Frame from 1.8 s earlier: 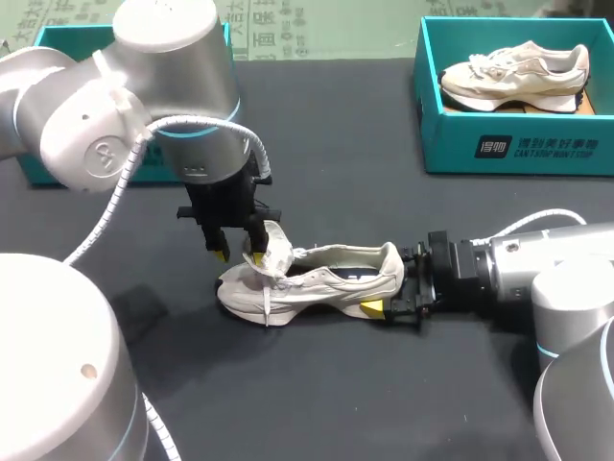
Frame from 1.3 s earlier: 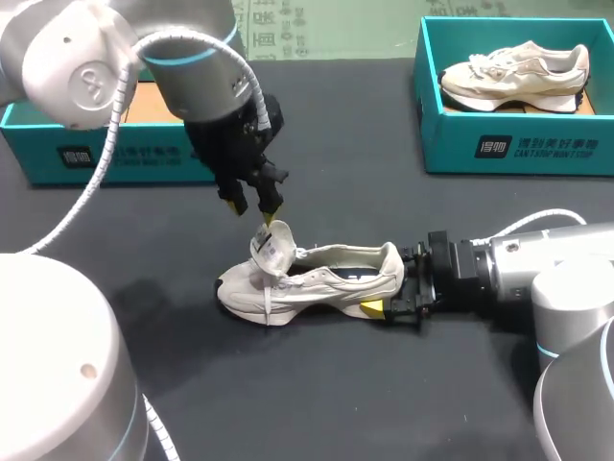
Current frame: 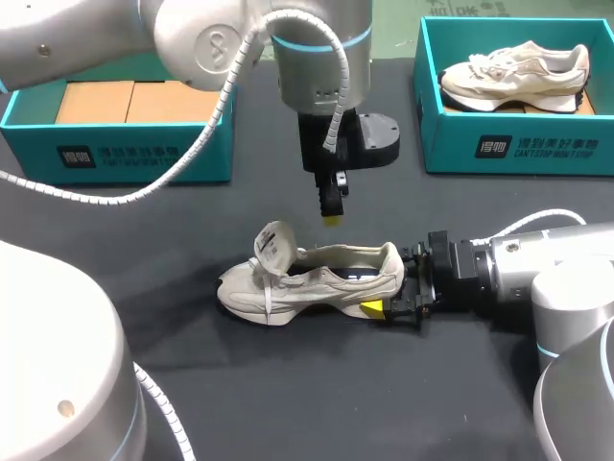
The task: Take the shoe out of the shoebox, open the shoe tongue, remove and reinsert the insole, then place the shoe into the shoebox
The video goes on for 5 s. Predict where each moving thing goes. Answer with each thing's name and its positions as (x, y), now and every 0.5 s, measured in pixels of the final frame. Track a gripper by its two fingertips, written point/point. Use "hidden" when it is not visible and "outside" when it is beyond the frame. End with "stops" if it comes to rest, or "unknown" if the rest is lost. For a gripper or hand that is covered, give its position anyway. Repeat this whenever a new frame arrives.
robot's left gripper: (335, 220)/(335, 220) (336, 228)/(336, 228) (355, 255)/(355, 255) (359, 264)/(359, 264) (355, 276)/(355, 276) (338, 288)/(338, 288) (335, 289)/(335, 296) (334, 284)/(335, 299) (334, 277)/(335, 289) (334, 279)/(335, 282) (329, 272)/(329, 273)

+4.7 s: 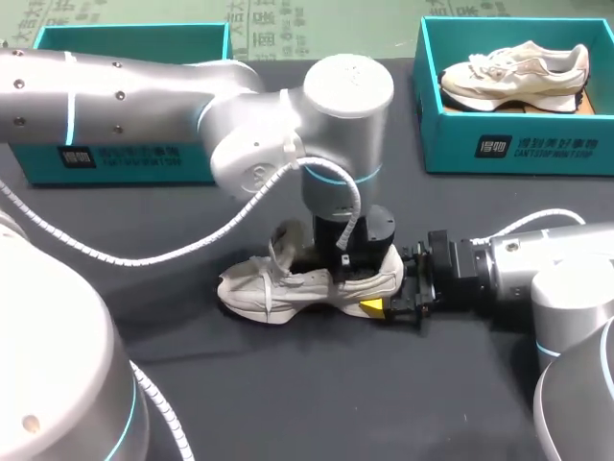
blue insole: (317, 279) (317, 275) (318, 271) (321, 258) (342, 252) (350, 253) stops
robot's left gripper: (332, 278)/(333, 280) (327, 266)/(327, 267) (327, 259)/(327, 260) (329, 241)/(329, 242) (354, 235)/(354, 235) (362, 231)/(364, 244) (359, 228)/(363, 251) (361, 225)/(371, 259) (362, 226)/(372, 258) (367, 231)/(374, 253) (370, 239)/(373, 247)

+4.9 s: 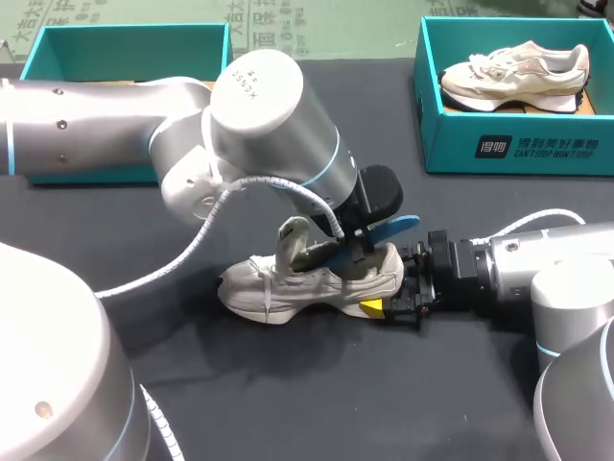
blue insole: (347, 250) (356, 245) (369, 233) (384, 218) (399, 202) (409, 185) (396, 167) (380, 142) (363, 112) (341, 110) (325, 108)
robot's left gripper: (368, 236)/(373, 250) (378, 239)/(379, 242) (399, 236)/(400, 238) (426, 212)/(426, 214) (433, 194)/(433, 197) (443, 183)/(443, 185) (426, 142)/(426, 144) (421, 121)/(421, 124) (378, 86)/(378, 88) (367, 74)/(367, 75) (343, 65)/(343, 67)

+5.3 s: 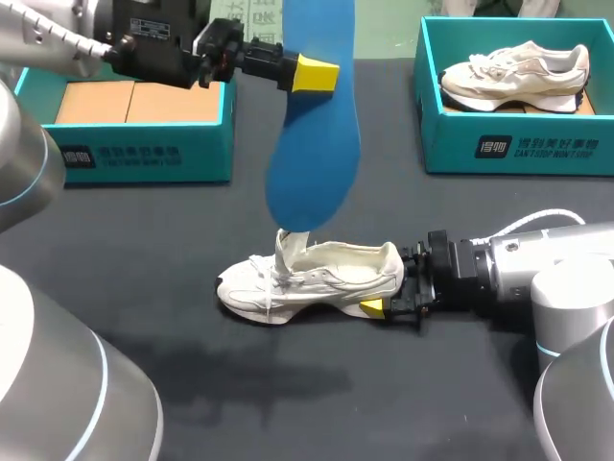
blue insole: (316, 107) (314, 109) (314, 109) (313, 104) (308, 100) (301, 106) (298, 111) stops
robot's left gripper: (339, 72)/(338, 73) (338, 74)/(338, 75) (337, 74)/(337, 76) (337, 72)/(336, 73) (328, 59)/(328, 61) (316, 69)/(316, 70) stops
robot's right gripper: (362, 303)/(363, 265) (363, 303)/(363, 265) (371, 302)/(373, 261) (389, 299)/(390, 256) (401, 296)/(401, 253) (402, 288)/(403, 244) (399, 283)/(402, 239) (392, 280)/(396, 236) (389, 276)/(393, 232) (383, 271)/(386, 226) (373, 251)/(372, 207)

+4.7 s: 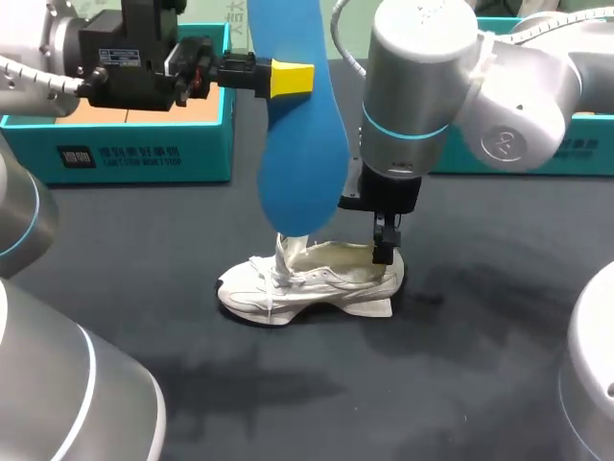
white sneaker: (311, 281) (311, 281) (311, 281) (311, 281) (311, 280) (310, 278) (310, 274) (310, 263) (310, 254) (313, 249) (324, 254)
robot's right gripper: (380, 262)/(382, 217) (365, 249)/(362, 206) (350, 260)/(348, 218) (345, 264)/(342, 223) (343, 263)/(340, 232) (339, 257)/(339, 253) (337, 258)/(337, 255) (345, 250)/(346, 247) (340, 243)/(342, 240) (340, 245)/(343, 243) (351, 259)/(355, 258)

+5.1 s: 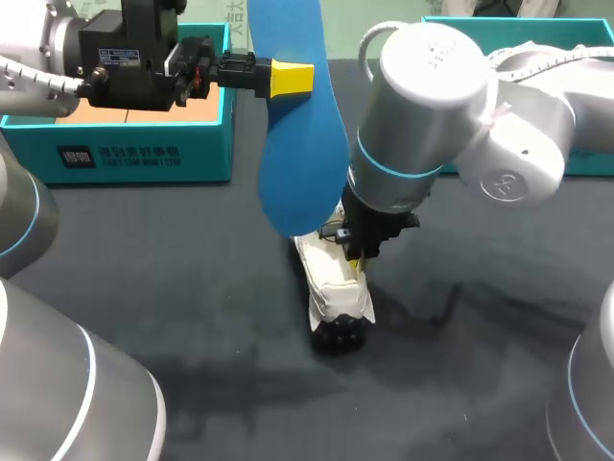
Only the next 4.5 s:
white sneaker: (327, 255) (329, 263) (330, 270) (332, 278) stops
blue insole: (298, 111) (298, 111) (298, 111) (298, 111) (298, 111) (298, 111) (298, 111) (297, 107) (293, 95) (287, 80)
robot's left gripper: (315, 71)/(315, 73) (315, 71)/(315, 73) (315, 71)/(315, 73) (315, 71)/(315, 73) (315, 71)/(315, 73) (315, 71)/(315, 73) (314, 71)/(315, 73) (314, 71)/(315, 73) (308, 60)/(308, 62) (303, 63)/(303, 66)
robot's right gripper: (352, 260)/(356, 259) (350, 270)/(353, 270) (352, 284)/(356, 284) (355, 288)/(359, 288) (338, 279)/(377, 280) (348, 262)/(397, 268) (373, 226)/(416, 242) (401, 212)/(434, 232) (407, 179)/(428, 205) (412, 176)/(429, 204)

